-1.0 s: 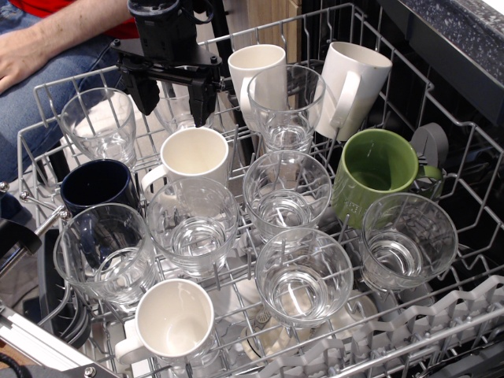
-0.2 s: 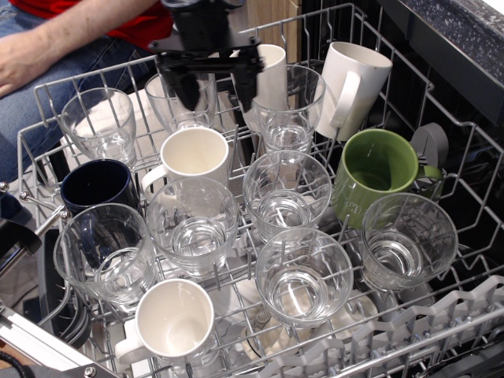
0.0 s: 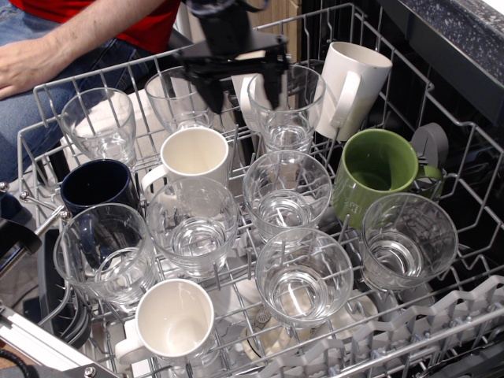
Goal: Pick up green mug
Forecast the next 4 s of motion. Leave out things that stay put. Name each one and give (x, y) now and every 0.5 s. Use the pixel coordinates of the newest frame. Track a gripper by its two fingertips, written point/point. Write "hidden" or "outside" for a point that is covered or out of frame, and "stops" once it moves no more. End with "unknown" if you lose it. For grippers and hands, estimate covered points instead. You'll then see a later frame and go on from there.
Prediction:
green mug: (378, 178) (378, 178) (378, 178) (378, 178) (378, 178) (378, 177) (379, 176) (393, 157) (421, 126)
black robot gripper: (217, 113)/(274, 109) (279, 140)/(335, 133) (309, 156)/(362, 147) (322, 168)/(373, 161) (334, 187)/(381, 186) (335, 187)/(364, 181) (337, 187)/(354, 179) (353, 163)/(370, 154) (380, 120)/(396, 113)

